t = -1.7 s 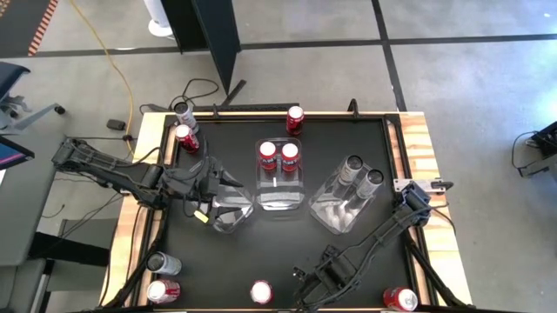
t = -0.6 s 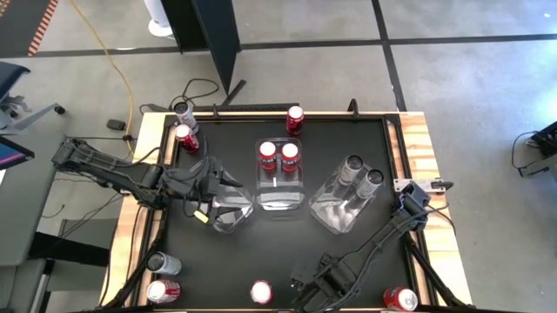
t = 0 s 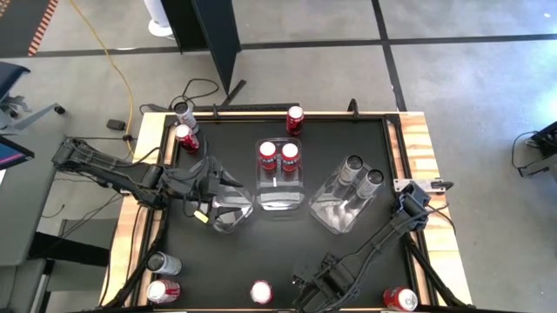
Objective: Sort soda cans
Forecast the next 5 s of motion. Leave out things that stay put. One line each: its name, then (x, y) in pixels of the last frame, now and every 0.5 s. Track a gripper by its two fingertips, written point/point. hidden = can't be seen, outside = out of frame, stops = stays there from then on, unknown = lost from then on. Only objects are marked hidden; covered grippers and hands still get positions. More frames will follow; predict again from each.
right gripper: (291, 303)/(305, 311) (290, 303)/(304, 311) (286, 305)/(301, 311) (283, 306)/(298, 311) (282, 306)/(298, 311) (278, 300)/(295, 311) (276, 261)/(290, 278) (276, 215)/(285, 234) (275, 169)/(280, 190) (277, 161)/(279, 182) (280, 162)/(280, 183)

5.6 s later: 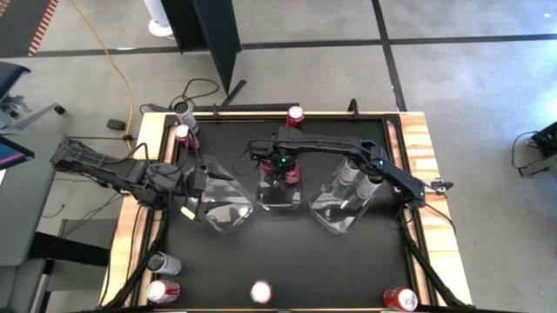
left gripper: (231, 203)/(233, 180) (231, 203)/(233, 179) (231, 203)/(233, 179) (231, 203)/(233, 179) (231, 202)/(233, 179) (231, 202)/(233, 179) (231, 202)/(233, 179) (228, 209)/(231, 186) (230, 212)/(233, 190) (230, 212)/(233, 190) (228, 220)/(233, 197)
right gripper: (284, 163)/(281, 184) (284, 164)/(281, 185) (282, 164)/(280, 186) (281, 164)/(279, 186) (280, 170)/(279, 193) (280, 205)/(283, 229) (286, 242)/(293, 266) (291, 259)/(297, 283) (282, 261)/(287, 285) (270, 268)/(278, 292) (262, 269)/(272, 294)

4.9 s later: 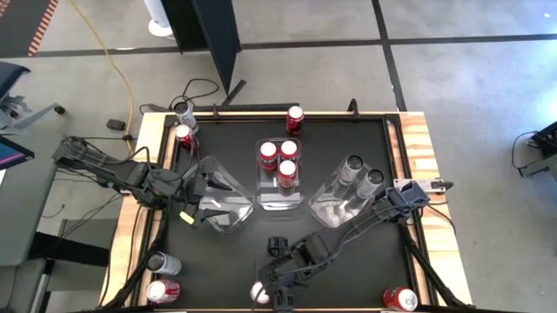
red soda can: (261, 292) (261, 292) (261, 292) (261, 292) (261, 292) (262, 293) (262, 293) (262, 293) (262, 288) (260, 270) (246, 226)
left gripper: (230, 212)/(233, 190) (219, 253)/(230, 227) (230, 282)/(247, 259) (249, 299)/(269, 279) (254, 305)/(276, 286) (255, 306)/(276, 288) (256, 307)/(277, 290) (256, 307)/(277, 291) (256, 302)/(276, 286) (254, 282)/(272, 264) (245, 237)/(252, 218)
right gripper: (260, 274)/(272, 297) (271, 248)/(273, 279) (283, 233)/(280, 266) (290, 233)/(285, 266) (291, 235)/(287, 268) (291, 235)/(287, 269) (291, 236)/(287, 269) (292, 236)/(287, 270) (292, 235)/(288, 268) (294, 231)/(290, 264) (294, 226)/(291, 259)

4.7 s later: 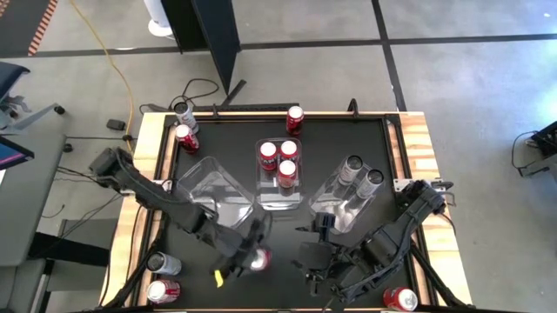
red soda can: (259, 259) (238, 203) (221, 168) (211, 169) (210, 170) stops
left gripper: (252, 271)/(269, 251) (240, 215)/(241, 196) (229, 179)/(220, 160) (217, 180)/(214, 160) (216, 181)/(214, 161) (217, 182)/(215, 163) (217, 182)/(215, 163) (218, 182)/(214, 160) (218, 180)/(210, 156) (217, 178)/(208, 155) (217, 178)/(209, 151)
right gripper: (295, 229)/(291, 262) (294, 224)/(292, 257) (294, 219)/(292, 250) (296, 218)/(292, 249) (294, 218)/(290, 250) (292, 219)/(288, 250) stops

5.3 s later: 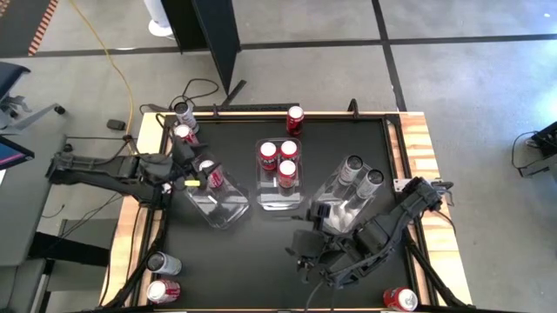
left gripper: (218, 180)/(210, 146) (218, 185)/(214, 152) (218, 186)/(217, 159) (213, 176)/(210, 152) (205, 158)/(196, 137) (199, 141)/(185, 122) (199, 125)/(182, 112) (199, 109)/(179, 102) (200, 104)/(176, 99) (200, 107)/(175, 102) (200, 108)/(174, 103)
right gripper: (291, 217)/(285, 249) (305, 229)/(300, 258) (329, 258)/(324, 284) (321, 253)/(317, 280) (290, 223)/(290, 250) (267, 201)/(271, 228) (277, 208)/(281, 235) (287, 215)/(292, 243) (293, 222)/(298, 249) (294, 228)/(300, 254) (295, 229)/(301, 255)

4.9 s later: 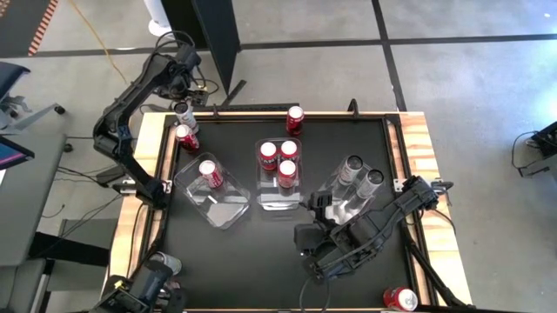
left gripper: (200, 107)/(174, 103) (200, 110)/(173, 106) (200, 112)/(173, 108) (200, 113)/(174, 108) (199, 123)/(177, 115) (197, 141)/(182, 126) (195, 153)/(186, 134) (191, 157)/(184, 137) (197, 180)/(190, 157) (177, 222)/(181, 200) (159, 259)/(171, 241)
right gripper: (294, 228)/(300, 254) (297, 233)/(303, 259) (298, 235)/(304, 261) (297, 231)/(302, 257) (288, 215)/(293, 241) (277, 193)/(281, 220) (259, 174)/(265, 201) (235, 156)/(243, 183) (238, 156)/(246, 182) (238, 160)/(246, 185) (234, 173)/(243, 200)

